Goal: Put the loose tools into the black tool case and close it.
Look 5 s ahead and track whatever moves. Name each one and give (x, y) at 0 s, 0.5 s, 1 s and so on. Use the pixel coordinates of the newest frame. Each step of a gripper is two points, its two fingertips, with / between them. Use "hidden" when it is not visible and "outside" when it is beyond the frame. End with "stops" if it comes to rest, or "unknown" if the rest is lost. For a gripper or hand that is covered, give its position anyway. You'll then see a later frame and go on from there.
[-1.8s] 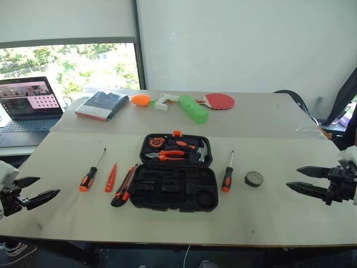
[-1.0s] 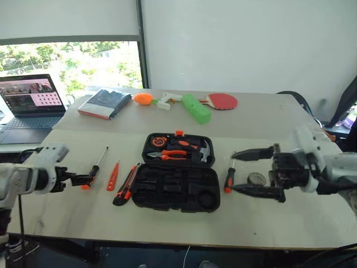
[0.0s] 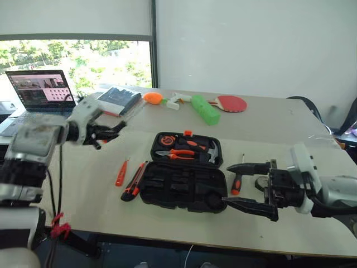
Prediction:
black and orange screwdriver: (118, 127) (174, 169) (175, 169) (175, 169) (175, 170) (176, 170) (175, 170) stops
black and orange screwdriver: (238, 179) (235, 177) (236, 177) (237, 178) (237, 178) (238, 178) (237, 178) (235, 177) (236, 178) (231, 177) (217, 176)
left gripper: (115, 131)/(119, 135) (164, 166)/(160, 172) (166, 166)/(162, 173) (170, 166)/(167, 172) (176, 165)/(173, 168) (177, 169)/(175, 173) (175, 150)/(172, 161) (173, 130)/(170, 150) (175, 136)/(172, 159) (167, 141)/(165, 164) (152, 147)/(150, 171)
right gripper: (226, 169)/(221, 199) (241, 175)/(231, 200) (242, 170)/(231, 195) (243, 167)/(230, 191) (243, 168)/(231, 190) (244, 167)/(231, 190) (272, 179)/(253, 192) (300, 190)/(276, 194) (253, 182)/(241, 185) (230, 179)/(224, 181) (216, 176)/(211, 180)

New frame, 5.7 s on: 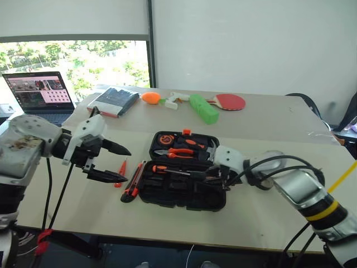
black and orange screwdriver: (197, 175) (195, 178) (194, 178) stops
left gripper: (132, 155)/(128, 180) (132, 151)/(129, 177) (133, 150)/(132, 176) (135, 148)/(134, 174) (135, 149)/(134, 174) (133, 150)/(133, 174) (75, 176)/(88, 192) (98, 172)/(104, 178) (118, 164)/(123, 168) (124, 165)/(132, 170) (118, 170)/(133, 175)
right gripper: (196, 172)/(194, 178) (193, 174)/(190, 180) (193, 174)/(189, 179) (192, 173)/(188, 178) (190, 172)/(187, 178) (188, 170)/(185, 177) (210, 154)/(207, 172) (207, 148)/(204, 173) (202, 154)/(197, 181) (200, 157)/(193, 183) (201, 153)/(192, 179)

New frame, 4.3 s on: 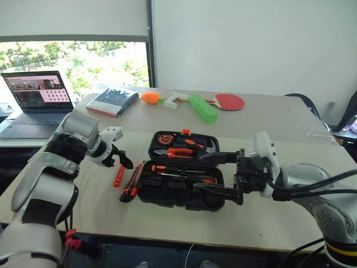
orange voltage tester pen: (120, 174) (119, 174) (120, 174) (121, 174) (121, 174) (123, 169) (133, 154) (156, 160) (167, 174) (168, 179) (169, 179)
left gripper: (126, 163)/(132, 169) (120, 168)/(133, 173) (118, 172)/(129, 177) (118, 174)/(127, 178) (119, 174)/(126, 178) (120, 169)/(125, 173) (129, 154)/(133, 160) (151, 158)/(151, 164) (161, 171)/(159, 177) (162, 175)/(159, 182) (164, 173)/(161, 184)
right gripper: (200, 158)/(193, 185) (200, 154)/(193, 181) (201, 152)/(192, 178) (201, 148)/(191, 174) (202, 146)/(193, 171) (205, 151)/(197, 176) (214, 167)/(206, 192) (220, 175)/(210, 200) (222, 175)/(209, 198) (222, 172)/(209, 195) (220, 172)/(207, 194)

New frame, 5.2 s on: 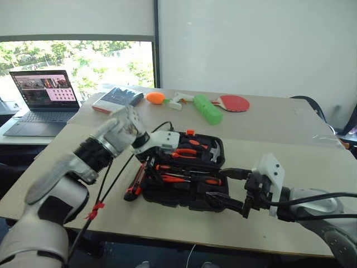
left gripper: (164, 171)/(162, 185) (165, 172)/(162, 177) (166, 170)/(163, 174) (167, 172)/(165, 177) (168, 173)/(166, 178) (168, 174)/(166, 179) (169, 175)/(167, 180) (170, 174)/(167, 179) (170, 174)/(168, 178) (168, 176)/(166, 180) (166, 174)/(163, 179)

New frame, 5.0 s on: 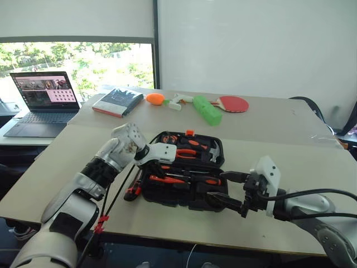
black and orange screwdriver: (176, 170) (174, 170) (178, 170) (176, 170) (178, 170) (184, 171) (182, 171) (180, 172) (180, 172) (186, 171) (181, 171)
black and orange screwdriver: (197, 179) (194, 179) (199, 179) (197, 179) (199, 179) (205, 179) (203, 179) (201, 179) (201, 179) (208, 180) (203, 179)
orange voltage tester pen: (168, 179) (166, 180) (171, 179) (168, 179) (170, 179) (177, 181) (175, 182) (173, 182) (173, 182) (180, 181) (176, 181)
orange and black utility knife: (136, 182) (133, 183) (138, 181) (136, 182) (137, 182) (139, 181) (137, 182) (136, 183) (130, 181) (134, 155) (183, 178)
black plastic tool case: (186, 172) (184, 172) (189, 173) (186, 172) (187, 172) (195, 173) (192, 173) (190, 173) (190, 173) (197, 173) (193, 172)
left gripper: (166, 174)/(163, 179) (157, 161)/(155, 171) (125, 175)/(128, 179) (139, 177)/(143, 181) (141, 175)/(143, 179) (150, 177)/(153, 181) (143, 176)/(151, 182) (136, 174)/(148, 183) (131, 175)/(139, 180) (133, 149)/(139, 156) (185, 173)/(183, 181)
right gripper: (220, 175)/(207, 193) (216, 166)/(203, 187) (206, 162)/(196, 185) (206, 166)/(196, 188) (210, 169)/(199, 189) (211, 170)/(199, 190) (209, 170)/(197, 191) (208, 170)/(195, 192) (206, 169)/(195, 190) (213, 172)/(202, 195) (225, 186)/(213, 209)

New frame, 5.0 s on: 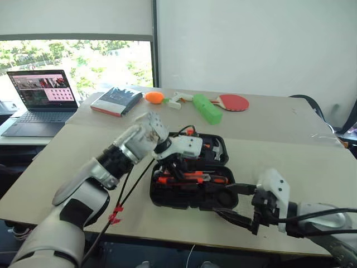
orange and black utility knife: (183, 178) (185, 187) (187, 195) stops
left gripper: (185, 173)/(183, 181) (188, 182)/(186, 191) (191, 190)/(189, 200) (191, 189)/(189, 204) (182, 182)/(179, 189) (186, 186)/(184, 191) stops

